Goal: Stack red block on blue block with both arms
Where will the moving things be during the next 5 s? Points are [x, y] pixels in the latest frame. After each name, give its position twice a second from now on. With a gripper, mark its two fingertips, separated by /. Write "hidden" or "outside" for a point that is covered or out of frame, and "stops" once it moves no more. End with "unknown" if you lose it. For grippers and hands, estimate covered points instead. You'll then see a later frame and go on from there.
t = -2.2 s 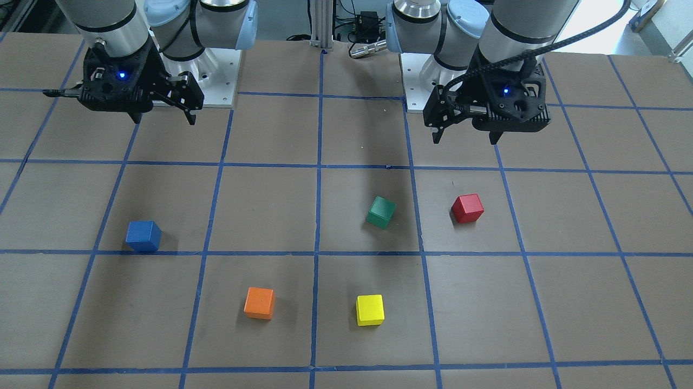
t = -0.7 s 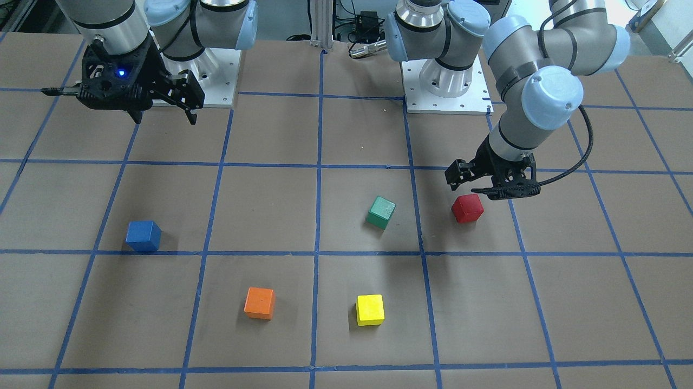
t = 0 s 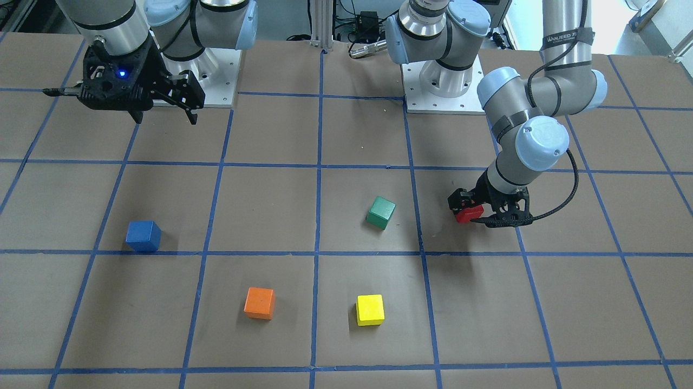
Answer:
red block: [468, 209] [475, 210] [448, 218] [416, 227] [384, 236] [338, 242] [319, 245] [315, 246] hidden hidden [315, 246]
robot's left gripper: [491, 207]/[457, 211] [489, 213]/[464, 214] [484, 215]/[464, 216] [464, 230]/[441, 229] [403, 245]/[378, 244] [348, 251]/[324, 249] [328, 254]/[305, 251] [333, 261]/[292, 257] [380, 235]/[334, 229] [467, 163]/[416, 156] [484, 143]/[433, 137]
robot's right gripper: [194, 122]/[143, 121] [194, 121]/[144, 120] [194, 121]/[144, 120] [193, 121]/[143, 120] [192, 122]/[141, 121] [189, 124]/[139, 122] [188, 125]/[137, 123] [189, 127]/[139, 125] [188, 133]/[137, 131] [195, 155]/[146, 153] [214, 183]/[166, 185]

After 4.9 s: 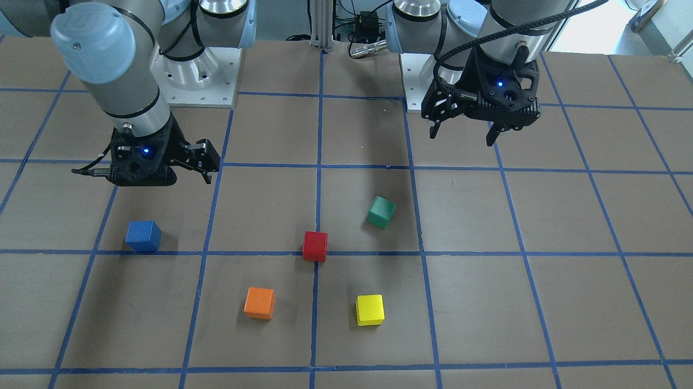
red block: [315, 246] [315, 246] [315, 246] [315, 246] [315, 246] [315, 246] [315, 246] [283, 233] [245, 217] [191, 208] [145, 202]
robot's right gripper: [208, 180]/[160, 181] [240, 195]/[195, 197] [283, 214]/[240, 214] [316, 234]/[274, 231] [328, 240]/[289, 235] [333, 243]/[295, 238] [327, 243]/[304, 240] [319, 234]/[297, 230] [265, 215]/[240, 211] [207, 201]/[180, 200] [155, 198]/[129, 200]

